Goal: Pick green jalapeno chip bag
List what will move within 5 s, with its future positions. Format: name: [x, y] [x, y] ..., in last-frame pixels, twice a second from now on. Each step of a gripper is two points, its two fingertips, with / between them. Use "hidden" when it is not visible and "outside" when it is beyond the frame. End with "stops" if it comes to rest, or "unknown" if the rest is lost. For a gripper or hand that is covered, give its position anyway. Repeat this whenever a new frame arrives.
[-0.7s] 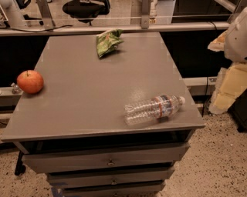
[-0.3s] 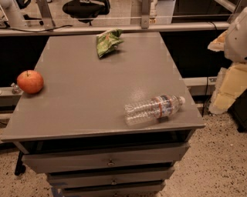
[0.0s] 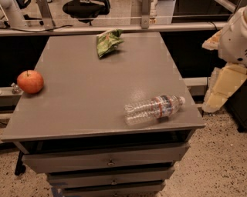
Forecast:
robot gripper with yellow fingers: [206, 110]/[203, 46] [175, 95]/[180, 39] [145, 83]/[157, 34] [126, 76]/[142, 31] [125, 75]/[143, 32] [118, 67]/[139, 33] [112, 60]/[132, 33] [107, 54]/[125, 33] [101, 48]/[118, 33] [105, 44]/[114, 35] [110, 40]/[113, 36]

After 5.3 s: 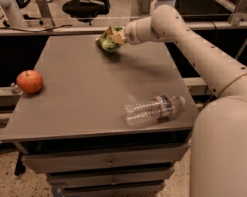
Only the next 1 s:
green jalapeno chip bag: [110, 39] [102, 37] [92, 32]
robot gripper with yellow fingers: [112, 38]/[114, 35] [107, 35]/[109, 32] [99, 31]/[101, 27]

